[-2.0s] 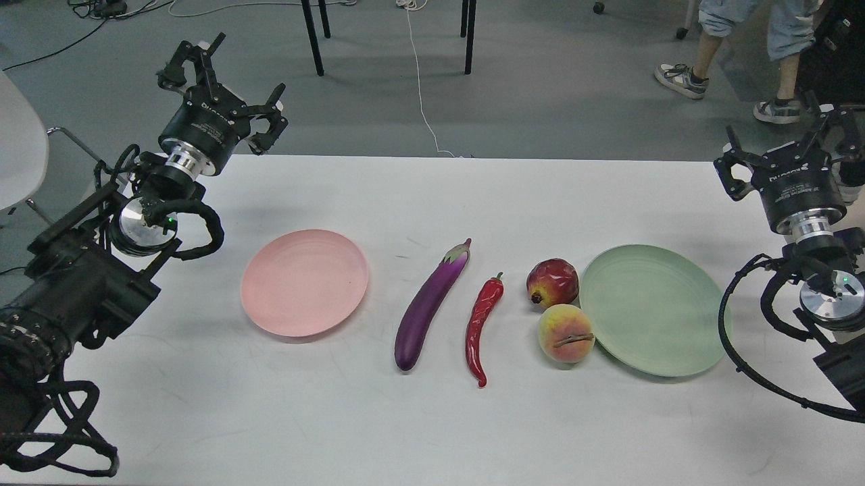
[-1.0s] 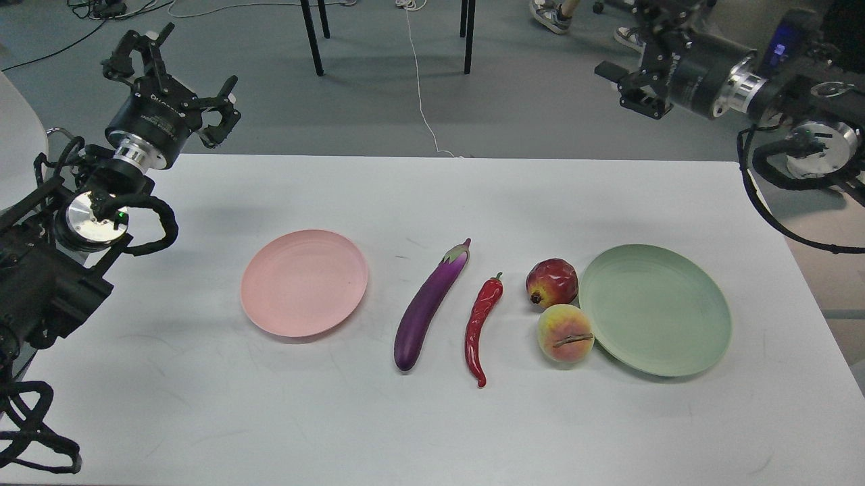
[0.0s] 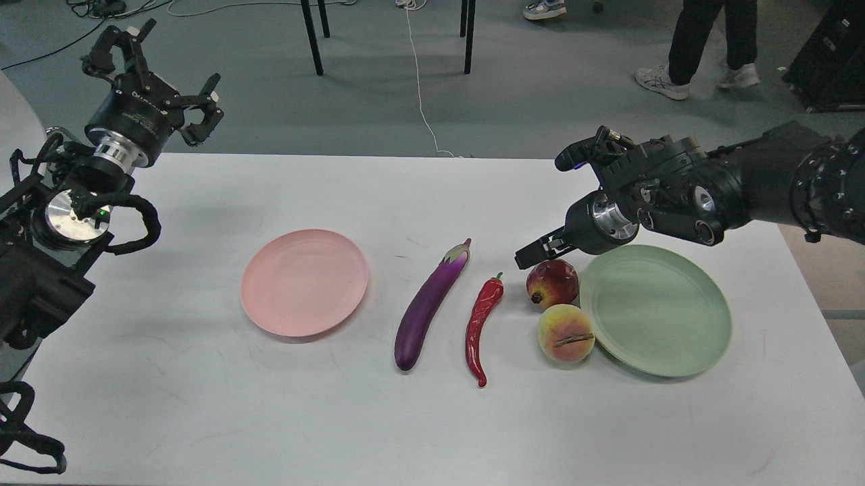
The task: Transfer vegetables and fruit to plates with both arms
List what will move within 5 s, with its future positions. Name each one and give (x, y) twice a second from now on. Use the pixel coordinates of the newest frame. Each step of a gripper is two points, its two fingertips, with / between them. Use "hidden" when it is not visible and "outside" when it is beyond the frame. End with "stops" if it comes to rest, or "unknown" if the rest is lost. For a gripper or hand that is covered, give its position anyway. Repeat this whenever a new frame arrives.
dark red pomegranate: (553, 283) (554, 293) (548, 270) (630, 271) (629, 280) (625, 285) (629, 289) (638, 297) (638, 297) (633, 296) (630, 294)
yellow-pink peach: (566, 333) (569, 343) (570, 344) (559, 327) (559, 308) (560, 306) (560, 315) (559, 320) (553, 327) (547, 288) (660, 311)
robot's left gripper: (155, 25)/(216, 74) (156, 26)/(217, 75) (152, 23)/(213, 72) (146, 19)/(208, 68) (146, 16)/(208, 66) (146, 15)/(208, 66) (137, 13)/(200, 64) (132, 13)/(195, 64) (126, 11)/(190, 62) (124, 10)/(188, 62) (119, 3)/(185, 56)
robot's right gripper: (520, 264)/(560, 248) (529, 285)/(558, 270) (529, 264)/(549, 255) (612, 243)/(638, 238) (623, 269)/(667, 266) (556, 229)/(596, 230) (504, 291)/(545, 284) (525, 303)/(565, 288) (527, 323)/(557, 309) (522, 285)/(548, 275) (634, 303)/(662, 298)

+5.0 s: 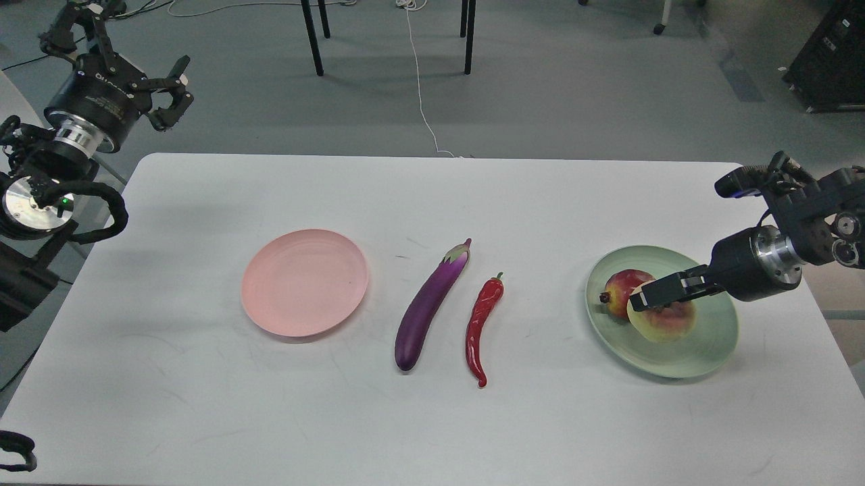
yellow-pink peach: (662, 312) (692, 332) (681, 324) stops
purple eggplant: (428, 306) (428, 306) (428, 306) (428, 306) (428, 306) (428, 306) (428, 305) (427, 303) (399, 291) (342, 283) (286, 274)
robot's left gripper: (119, 3)/(185, 56) (116, 2)/(182, 55) outside/(217, 45) (319, 2)/(325, 66) (452, 214)/(411, 204) (464, 278)/(433, 239) (448, 306)/(430, 277) (436, 302)/(430, 293) (436, 259)/(433, 255) (312, 268)/(299, 251) (317, 275)/(289, 242)
robot's right gripper: (635, 304)/(663, 299) (661, 324)/(702, 315) (652, 257)/(695, 258) (674, 121)/(688, 162) (748, 48)/(706, 109) (821, 142)/(762, 188) (823, 147)/(763, 192) (822, 148)/(762, 193) (835, 142)/(773, 187) stops

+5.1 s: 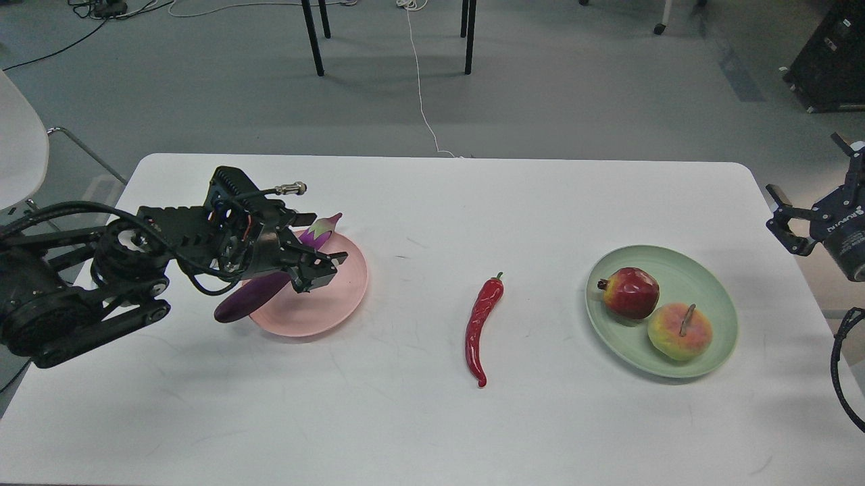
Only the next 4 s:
red chili pepper: (480, 327) (480, 327) (479, 326) (475, 322) (459, 295) (404, 289) (349, 288) (315, 288) (315, 288)
robot's left gripper: (326, 269)/(297, 236) (456, 306)/(431, 267) (494, 325)/(469, 288) (481, 333)/(468, 315) (464, 300)/(460, 295) (349, 279)/(340, 267) (347, 298)/(320, 261) (389, 107)/(361, 140) (282, 25)/(318, 87)
robot's right gripper: (835, 137)/(773, 183) (838, 137)/(776, 183) (841, 136)/(779, 183) (841, 137)/(780, 183) (848, 135)/(786, 182) (847, 134)/(784, 181) (854, 131)/(791, 179) outside/(833, 148) outside/(816, 137)

